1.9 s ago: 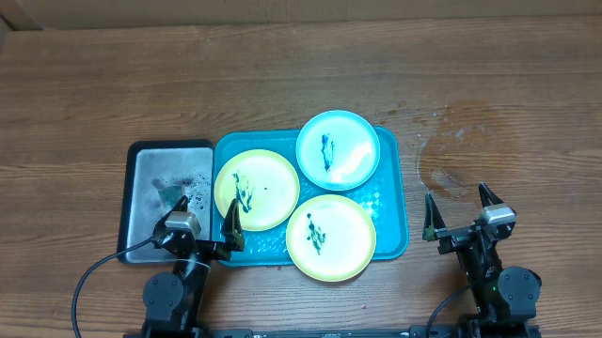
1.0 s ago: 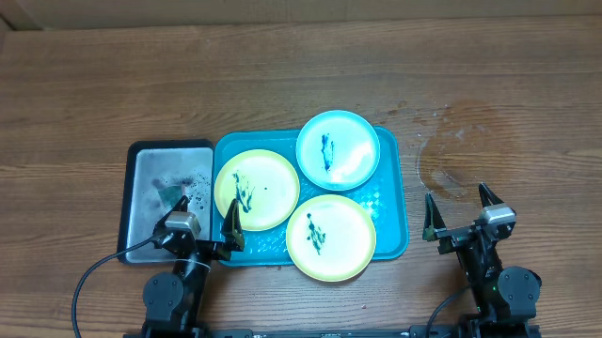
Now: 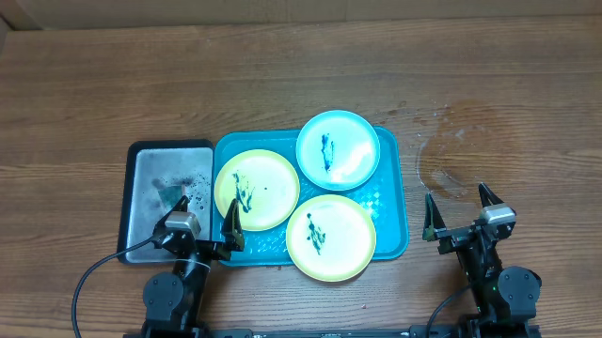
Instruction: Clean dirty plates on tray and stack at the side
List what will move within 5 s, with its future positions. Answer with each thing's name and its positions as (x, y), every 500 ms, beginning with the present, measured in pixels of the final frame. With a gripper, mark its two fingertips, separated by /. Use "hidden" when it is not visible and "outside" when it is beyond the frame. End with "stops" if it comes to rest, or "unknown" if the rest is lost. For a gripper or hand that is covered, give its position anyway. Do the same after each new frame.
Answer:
robot's left gripper: (188, 198)/(234, 201) (188, 198)/(234, 201) (188, 198)/(234, 201) (188, 198)/(234, 201) (188, 198)/(234, 201) (188, 198)/(234, 201) (185, 195)/(232, 198) (197, 205)/(241, 207) (183, 177)/(234, 170) (187, 168)/(237, 161) (159, 175)/(207, 162)
robot's right gripper: (428, 195)/(478, 185) (429, 194)/(479, 184) (421, 198)/(468, 183) (424, 194)/(473, 178) (407, 177)/(447, 170) (400, 179)/(441, 184) (404, 172)/(449, 173) (404, 165)/(448, 166) (396, 162)/(437, 162) (309, 196)/(347, 187) (281, 206)/(312, 201)

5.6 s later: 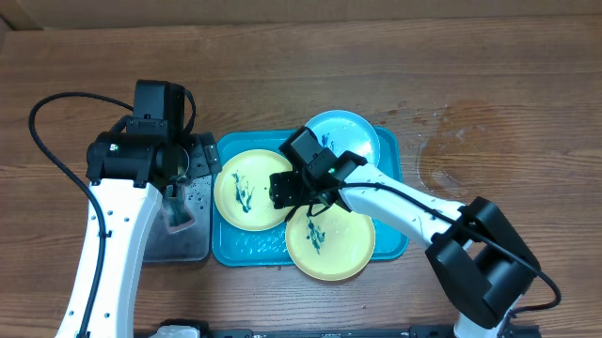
yellow plate: (257, 190) (256, 189) (254, 189) (254, 189) (253, 188) (255, 188) (257, 189) (257, 189) (265, 188) (278, 188) (283, 188)
yellow plate: (330, 237) (335, 244) (335, 244) (335, 244) (335, 244) (335, 244) (335, 244) (335, 244) (343, 244) (356, 245) (361, 246)
light blue plate: (338, 150) (338, 150) (338, 150) (338, 150) (338, 150) (338, 150) (338, 150) (338, 150) (347, 151) (361, 151) (366, 152)
teal plastic tray: (310, 197) (310, 197) (310, 197) (310, 197) (310, 197) (310, 197) (310, 197) (311, 197) (319, 196) (331, 196) (336, 197)
black tray of soapy water: (167, 201) (167, 201) (167, 201) (166, 201) (165, 201) (165, 201) (165, 201) (165, 201) (175, 200) (189, 197) (194, 196)
green and pink sponge: (175, 207) (175, 207) (175, 207) (175, 207) (175, 207) (175, 207) (175, 207) (175, 207) (186, 207) (200, 205) (204, 204)
robot's left gripper: (159, 172)/(207, 158) (170, 176)/(202, 167) (186, 172)/(190, 171) (178, 174)/(178, 174) (183, 190)/(188, 189) (186, 182)/(193, 180) (191, 185)/(191, 185) (206, 191)/(206, 191) (219, 188)/(219, 188) (232, 185)/(232, 185) (240, 180)/(240, 180)
robot's right gripper: (273, 196)/(304, 191) (280, 195)/(298, 194) (289, 193)/(296, 193) (289, 193)/(296, 193) (288, 193)/(295, 193) (277, 196)/(304, 194) (275, 191)/(308, 187) (287, 176)/(302, 174) (291, 173)/(305, 171) (299, 170)/(314, 168) (315, 162)/(330, 161)

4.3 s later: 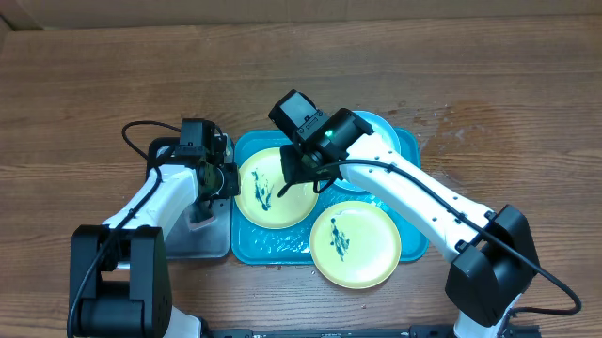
yellow plate: (277, 188) (282, 188) (287, 188) stops
yellow plate: (355, 245) (359, 246) (364, 246) stops
light blue plate: (359, 151) (365, 152) (370, 152) (375, 153) stops
teal plastic tray: (329, 196) (334, 197) (339, 197) stops
black tray of soapy water: (187, 197) (192, 196) (197, 195) (202, 194) stops
green and pink sponge: (198, 206) (203, 204) (207, 202) stops
robot's left gripper: (230, 187)/(230, 187) (237, 182)/(237, 182) (246, 180)/(246, 180) (223, 170)/(225, 170) (195, 172)/(199, 172) (193, 172)/(198, 171) (193, 174)/(197, 173) (204, 199)/(222, 196) (205, 208)/(223, 202) (198, 205)/(212, 198) (210, 203)/(213, 202)
robot's right gripper: (295, 171)/(309, 169) (313, 163)/(328, 162) (315, 163)/(331, 162) (313, 161)/(337, 160) (331, 185)/(350, 185) (321, 192)/(338, 193) (328, 194)/(332, 195) stops

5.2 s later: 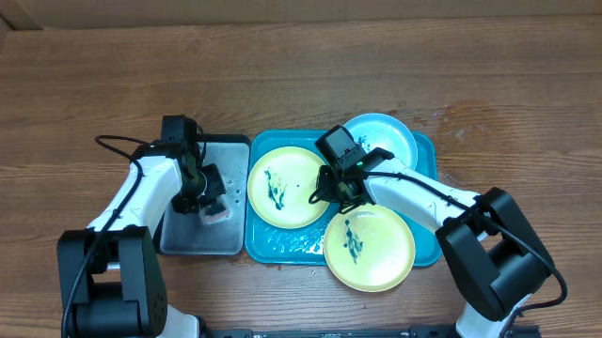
green and pink sponge: (212, 202) (209, 195) (207, 192) (209, 200) (218, 171) (269, 172) (283, 185) (293, 194) (289, 185) (273, 188) (287, 199)
robot's left gripper: (212, 200)/(212, 200) (208, 192)/(208, 192) (206, 189)/(206, 189) (212, 198)/(213, 198) (217, 171)/(217, 171) (268, 174)/(268, 174) (266, 187)/(266, 187) (303, 198)/(303, 198) (296, 171)/(296, 171) (269, 187)/(269, 187) (289, 203)/(289, 203)

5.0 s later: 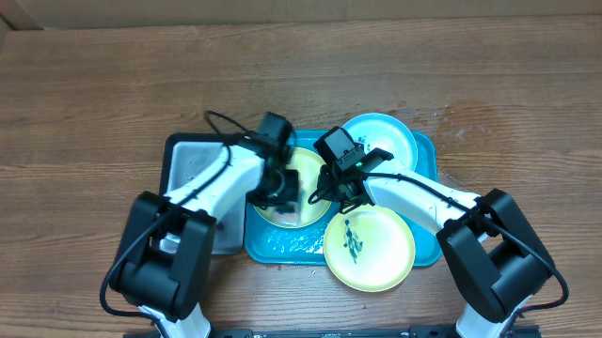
yellow plate: (293, 187) (293, 187) (292, 187) (292, 187) (292, 186) (295, 185) (305, 177) (315, 168) (306, 153) (292, 137) (323, 131)
green and pink sponge: (287, 199) (309, 192) (296, 174) (274, 180) (260, 186) (240, 173) (219, 175) (199, 176) (195, 177) stops
robot's left gripper: (289, 203)/(289, 203) (310, 190)/(310, 190) (298, 175)/(298, 175) (266, 183)/(267, 183) (261, 181)/(261, 181) (224, 168)/(224, 168) (194, 168)/(195, 168) stops
robot's right gripper: (334, 191)/(334, 191) (334, 191)/(334, 191) (334, 191)/(335, 191) (334, 191)/(334, 191) (334, 191)/(335, 191) (338, 194)/(338, 194) (343, 161)/(343, 161) (367, 166)/(367, 166) (336, 177)/(337, 177) (336, 152)/(336, 153) (369, 137)/(369, 137)

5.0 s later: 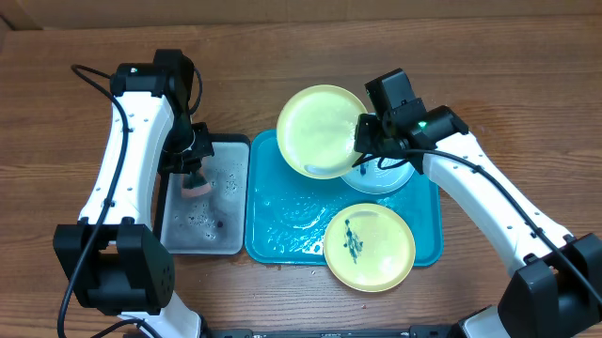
yellow plate: (323, 131) (323, 118) (318, 135) (311, 148) (304, 155) (289, 158) (299, 145) (301, 143) (337, 146) (447, 104) (499, 123)
robot's right gripper: (369, 137)/(369, 137) (370, 113)/(370, 113) (371, 117)/(372, 117) (352, 134)/(352, 134) (333, 147)/(333, 147) (316, 155)/(316, 155) (335, 135)/(335, 135) (335, 133)/(335, 133) (367, 139)/(367, 139) (485, 119)/(486, 120) (532, 152)/(532, 152)

